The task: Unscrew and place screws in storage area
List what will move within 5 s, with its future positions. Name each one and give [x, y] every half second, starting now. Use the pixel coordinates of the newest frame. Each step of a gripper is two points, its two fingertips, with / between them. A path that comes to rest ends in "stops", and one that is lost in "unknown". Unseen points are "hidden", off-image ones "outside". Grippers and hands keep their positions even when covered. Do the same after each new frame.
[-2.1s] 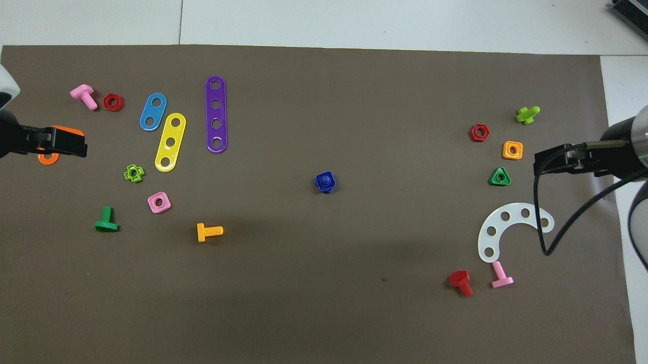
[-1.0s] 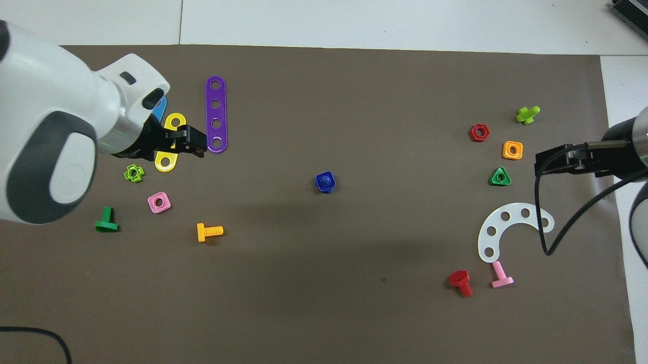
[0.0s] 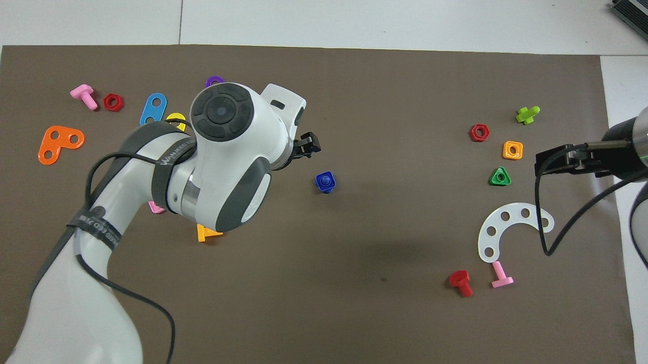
blue square nut: [325, 182] [325, 182] hidden hidden hidden hidden [300, 155] [238, 146] [207, 161] [208, 168] [211, 176]
robot's left gripper: [324, 154]/[289, 165] [335, 163]/[304, 170] [339, 173]/[313, 178] [335, 176]/[313, 180] [331, 175]/[314, 179] [332, 171]/[315, 174] [307, 150]/[289, 155] [238, 134]/[219, 137] [217, 160]/[199, 159] [221, 171]/[191, 168] [164, 169]/[127, 168]
robot's right gripper: [598, 170]/[540, 170] [600, 170]/[543, 170] [600, 170]/[543, 170] [600, 170]/[543, 170] [600, 170]/[543, 170] [600, 169]/[543, 169] [569, 159]/[514, 159] [468, 158]/[420, 157] [389, 156]/[349, 154] [366, 160]/[332, 160] [343, 167]/[315, 168]

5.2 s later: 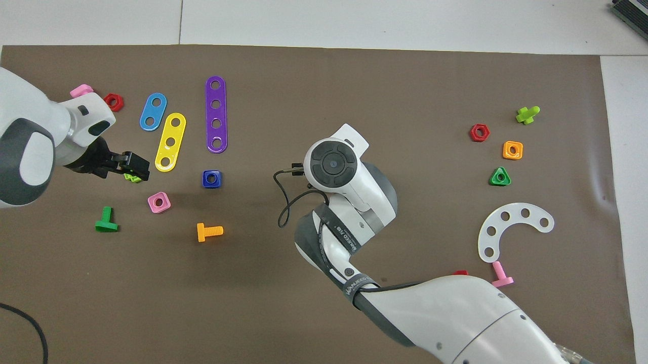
blue triangular-head screw: hidden hidden hidden hidden [439, 166] [455, 177] stops
robot's left gripper: [139, 176]/[99, 174] [95, 176]/[47, 173] [71, 164]/[16, 161] [69, 150]/[15, 146] [74, 152]/[20, 148] [74, 155]/[21, 151] [74, 155]/[21, 151] [74, 152]/[20, 149] [73, 143]/[19, 139] [72, 137]/[18, 133] [71, 137]/[17, 133]
robot's right gripper: [340, 168]/[314, 170] [339, 172]/[320, 172] [333, 174]/[326, 174] [374, 157]/[366, 157] [448, 158]/[440, 157] [467, 171]/[458, 170] [493, 161]/[457, 155] [555, 145]/[506, 139] [583, 158]/[529, 154] [590, 157]/[534, 155] [601, 166]/[544, 162]

